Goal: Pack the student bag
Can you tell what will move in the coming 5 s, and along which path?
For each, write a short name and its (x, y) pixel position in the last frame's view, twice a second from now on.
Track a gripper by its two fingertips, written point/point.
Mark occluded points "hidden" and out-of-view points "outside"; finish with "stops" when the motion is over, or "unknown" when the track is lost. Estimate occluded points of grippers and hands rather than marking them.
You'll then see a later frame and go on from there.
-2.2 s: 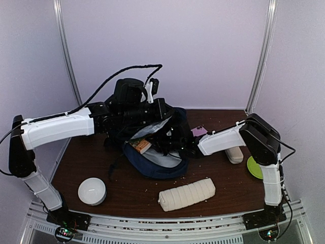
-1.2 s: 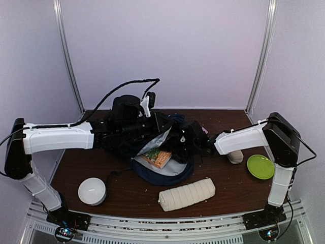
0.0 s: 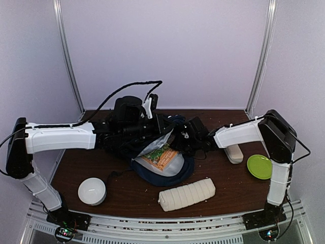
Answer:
navy blue backpack: (152, 147) (152, 148) (152, 148) (152, 148) (152, 148) (152, 149) (150, 149) (148, 150) (146, 151) stops
orange and green paperback book: (159, 155) (151, 158) (148, 157) (153, 160) (154, 161) (153, 161) (153, 159) (160, 152) (162, 148) (153, 146) (147, 145)
left gripper: (174, 124)/(174, 126) (175, 125)/(175, 128) (175, 125)/(175, 128) (175, 125)/(175, 127) (175, 125)/(175, 127) (173, 124)/(173, 127) (170, 124)/(170, 127) (160, 121)/(160, 123) (152, 119)/(152, 122) (146, 120)/(146, 122) (148, 119)/(148, 122)
right gripper: (170, 143)/(174, 148) (162, 149)/(166, 154) (159, 150)/(163, 155) (165, 149)/(170, 155) (163, 154)/(169, 159) (160, 157)/(164, 161) (163, 156)/(166, 158) (172, 144)/(173, 147) (174, 138)/(174, 141) (164, 135)/(165, 139) (157, 136)/(158, 139)

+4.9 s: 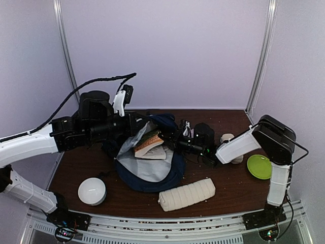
navy blue backpack: (144, 151) (142, 152) (140, 154) (140, 155) (139, 155) (139, 156) (138, 156) stops
orange and green paperback book: (149, 144) (142, 148) (135, 153) (133, 154) stops
cream quilted pencil case: (187, 195) (187, 195) (187, 195) (187, 196) (187, 199) (187, 201) (187, 203) (187, 205) (187, 208) (186, 210) (186, 212)
left gripper: (147, 119)/(147, 121) (151, 121)/(151, 123) (156, 122)/(156, 125) (153, 125)/(153, 128) (150, 128)/(150, 130) (146, 130)/(146, 133) (143, 133)/(143, 135) (139, 135)/(139, 138) (136, 138)/(136, 140) (132, 140)/(132, 143) (129, 143)/(129, 145)
right gripper: (158, 134)/(159, 137) (152, 142)/(153, 145) (145, 149)/(147, 153) (149, 156)/(152, 159) (155, 162)/(158, 166) (160, 167)/(164, 172) (165, 173)/(171, 178) (170, 179)/(177, 184) (176, 185)/(183, 191) (181, 191)/(190, 197) (186, 197)/(196, 203)

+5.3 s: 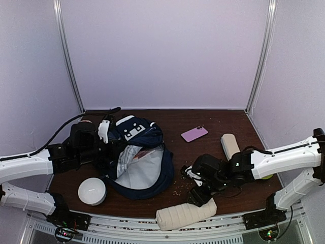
navy blue backpack: (136, 157) (136, 157) (137, 157) (134, 157) (132, 157) (135, 156) (139, 155) (142, 154) stops
cream quilted pencil case: (186, 213) (186, 214) (185, 215) (180, 192) (174, 165) (165, 147) (162, 143) (156, 139) hidden hidden hidden
left gripper: (127, 144)/(127, 146) (128, 145)/(128, 147) (131, 147)/(131, 149) (129, 137)/(129, 140) (127, 126)/(127, 129) (140, 124)/(140, 127) (152, 124)/(152, 127) (162, 125)/(162, 128) stops
right gripper: (189, 200)/(200, 206) (201, 197)/(210, 203) (207, 201)/(209, 205) (203, 180)/(204, 184) (197, 155)/(199, 160) (186, 143)/(186, 148) (181, 141)/(182, 146) (174, 138)/(175, 143) (163, 136)/(164, 142) (161, 135)/(163, 141) (158, 134)/(160, 141)

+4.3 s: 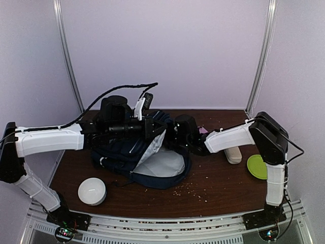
left gripper: (166, 126)/(166, 128) (165, 125)/(165, 127) (164, 124)/(164, 126) (161, 122)/(161, 125) (153, 123)/(153, 125) (143, 134)/(143, 136) (140, 134)/(140, 137) (140, 134)/(140, 137) (142, 136)/(142, 138) stops
right gripper: (162, 135)/(164, 141) (159, 135)/(161, 141) (157, 134)/(158, 140) (162, 134)/(164, 139) (186, 135)/(188, 138) (231, 143)/(229, 148) (230, 143)/(228, 148) (225, 142)/(225, 149) (222, 145)/(235, 149) (220, 149)/(236, 153) (221, 150)/(234, 153)

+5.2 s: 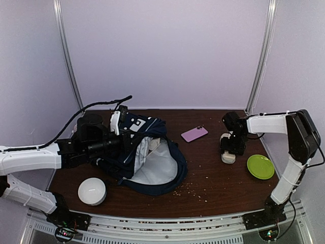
cream quilted pencil case: (146, 140) (145, 141) (143, 142) (143, 141) (142, 140) (142, 139) (141, 138) hidden hidden (140, 138) (140, 138)
beige glasses case: (228, 148) (220, 137) (190, 153) (160, 162) (145, 162) (146, 157) (143, 156) (139, 158) (135, 161) (132, 162) (132, 162)
left gripper: (143, 136)/(143, 139) (138, 134)/(138, 136) (135, 127)/(135, 130) (135, 126)/(135, 129) (136, 125)/(136, 128) (135, 123)/(135, 126) (137, 123)/(137, 125) (137, 122)/(137, 125) stops
right gripper: (221, 150)/(234, 153) (217, 139)/(214, 144) (190, 155)/(187, 161) (160, 163)/(157, 169) (142, 163)/(140, 169) (143, 156)/(140, 162) (137, 150)/(135, 155) (133, 154)/(131, 160) (129, 157)/(127, 163) stops

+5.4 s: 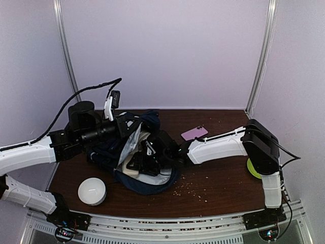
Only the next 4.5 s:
beige glasses case: (132, 162) (134, 160) (134, 160) (133, 160) (133, 161) (130, 160) (128, 158) stops
right gripper: (129, 162)/(126, 167) (136, 161)/(133, 166) (134, 151)/(132, 156) (136, 155)/(133, 160) (130, 161)/(127, 166) (130, 160)/(128, 165) (133, 152)/(132, 158) (138, 146)/(138, 151) (138, 147)/(137, 152) (133, 151)/(131, 156)

